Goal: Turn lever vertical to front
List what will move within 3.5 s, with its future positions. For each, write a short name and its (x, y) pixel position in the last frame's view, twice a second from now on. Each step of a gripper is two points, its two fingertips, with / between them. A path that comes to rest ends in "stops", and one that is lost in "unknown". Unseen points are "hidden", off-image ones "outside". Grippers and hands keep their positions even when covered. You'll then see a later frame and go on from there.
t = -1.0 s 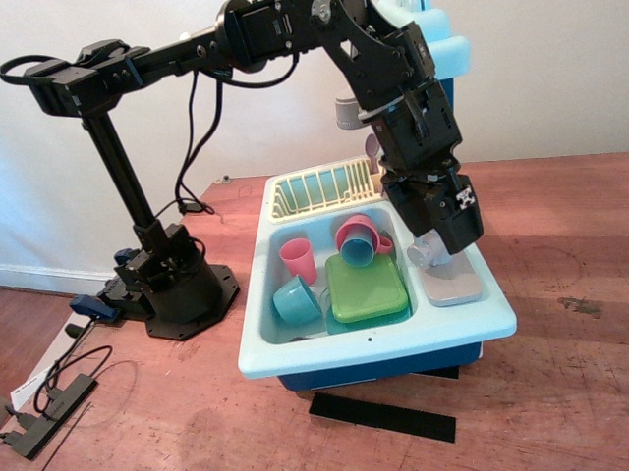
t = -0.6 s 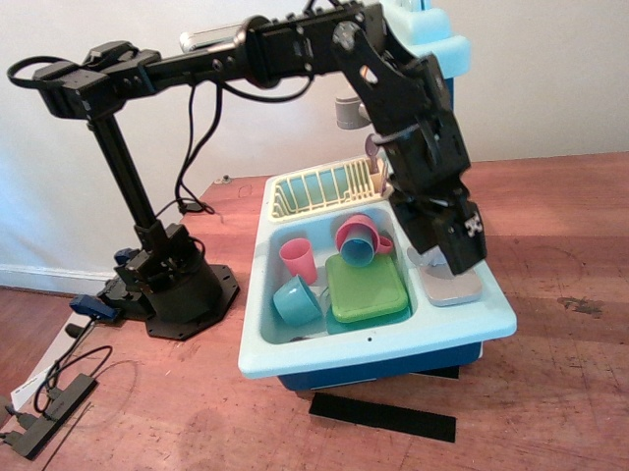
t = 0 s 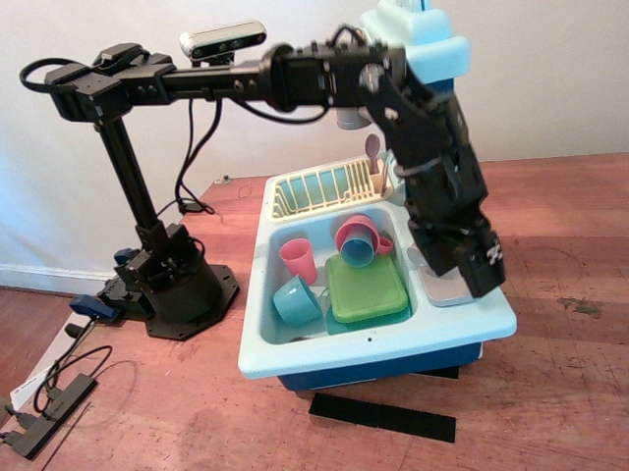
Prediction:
black robot gripper: (490, 288)/(453, 267) (453, 252)/(419, 241) (442, 239)/(409, 234) (432, 249)/(400, 242) (408, 259)/(378, 249) (359, 252)/(332, 247) (316, 230)/(294, 228) (316, 229)/(295, 227)

